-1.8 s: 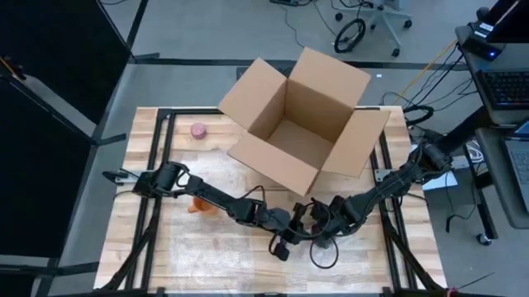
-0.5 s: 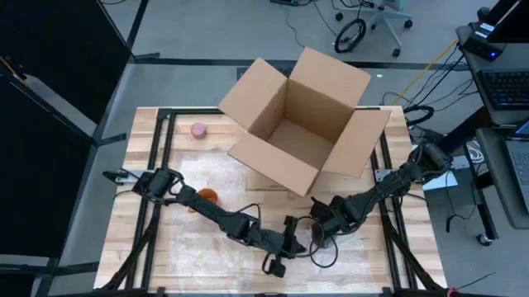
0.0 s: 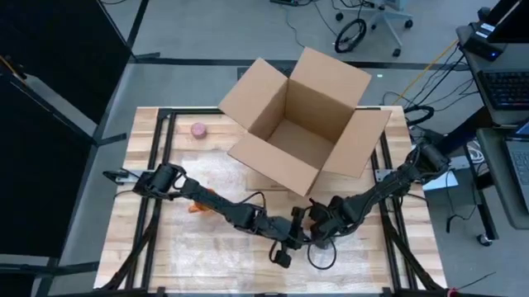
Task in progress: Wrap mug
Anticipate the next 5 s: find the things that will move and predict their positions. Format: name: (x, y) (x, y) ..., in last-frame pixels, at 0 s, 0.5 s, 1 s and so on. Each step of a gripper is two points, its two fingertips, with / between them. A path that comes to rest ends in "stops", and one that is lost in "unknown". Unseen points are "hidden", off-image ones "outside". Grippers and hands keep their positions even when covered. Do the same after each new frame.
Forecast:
right gripper: (312, 230)/(313, 233) (312, 230)/(313, 233) (312, 230)/(313, 233) (312, 230)/(313, 233) (312, 230)/(313, 233) (312, 231)/(314, 234) (315, 231)/(318, 237) (320, 228)/(323, 239) (319, 227)/(319, 240) stops

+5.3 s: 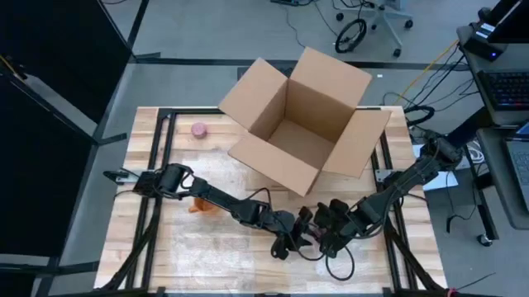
left gripper: (319, 236)/(313, 244) (308, 235)/(303, 244) (299, 240)/(296, 250) (298, 242)/(295, 251) (296, 243)/(294, 253) (296, 243)/(293, 253) (296, 243)/(293, 253) (296, 244)/(293, 254) (296, 245)/(293, 255) (297, 245)/(294, 255) (299, 243)/(297, 254)

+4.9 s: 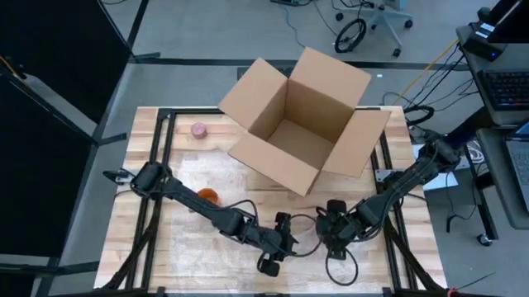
left gripper: (299, 243)/(297, 253) (300, 245)/(298, 255) (300, 245)/(298, 255) (300, 244)/(298, 255) (300, 244)/(298, 255) (300, 244)/(298, 255) (301, 244)/(298, 255) (302, 244)/(299, 254) (311, 236)/(308, 246) (317, 229)/(313, 239) (319, 230)/(315, 238)
right gripper: (318, 230)/(321, 238) (319, 228)/(322, 236) (321, 225)/(324, 235) (334, 234)/(338, 246) (348, 253)/(353, 267) (334, 250)/(339, 265) (322, 239)/(326, 252) (313, 230)/(316, 240) stops

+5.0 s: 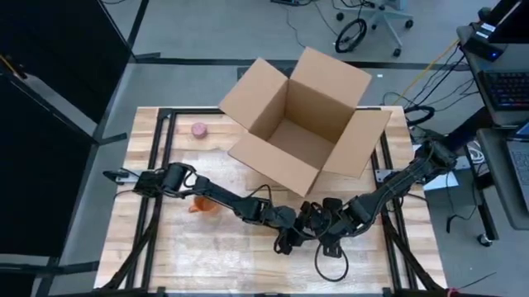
right gripper: (313, 229)/(317, 239) (316, 226)/(319, 237) (334, 218)/(338, 232) (344, 214)/(344, 230) (338, 216)/(335, 230) (326, 220)/(324, 232) (317, 221)/(316, 233) (324, 214)/(324, 229) (315, 223)/(316, 233) (317, 225)/(318, 232) (321, 220)/(323, 229)

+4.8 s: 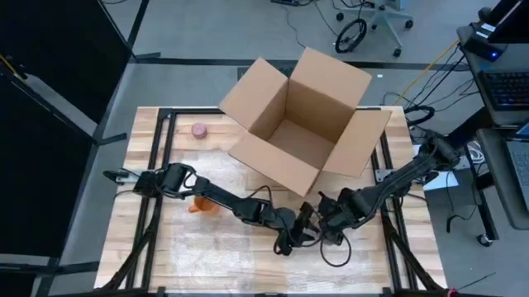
right gripper: (319, 224)/(321, 230) (325, 215)/(326, 226) (318, 221)/(320, 231) (312, 227)/(313, 236) (313, 227)/(315, 235) (314, 228)/(316, 234) (320, 223)/(322, 231) (318, 225)/(320, 235) (314, 227)/(317, 237) (311, 230)/(313, 238) (308, 230)/(310, 234)

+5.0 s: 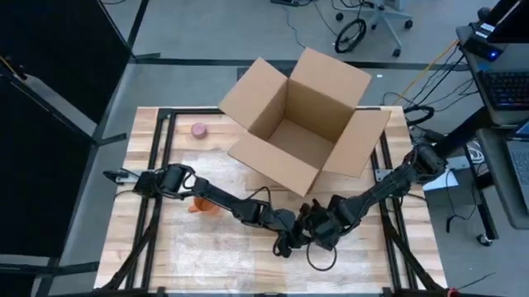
left gripper: (320, 233)/(315, 240) (319, 233)/(314, 241) (320, 233)/(315, 240) (320, 233)/(315, 240) (321, 229)/(316, 237) (310, 234)/(306, 242) (303, 247)/(300, 256) (302, 252)/(298, 261) stops
right gripper: (308, 230)/(310, 234) (308, 230)/(310, 234) (314, 227)/(316, 233) (326, 223)/(327, 235) (339, 227)/(336, 242) (344, 238)/(340, 253) (348, 271)/(345, 286) outside outside outside outside

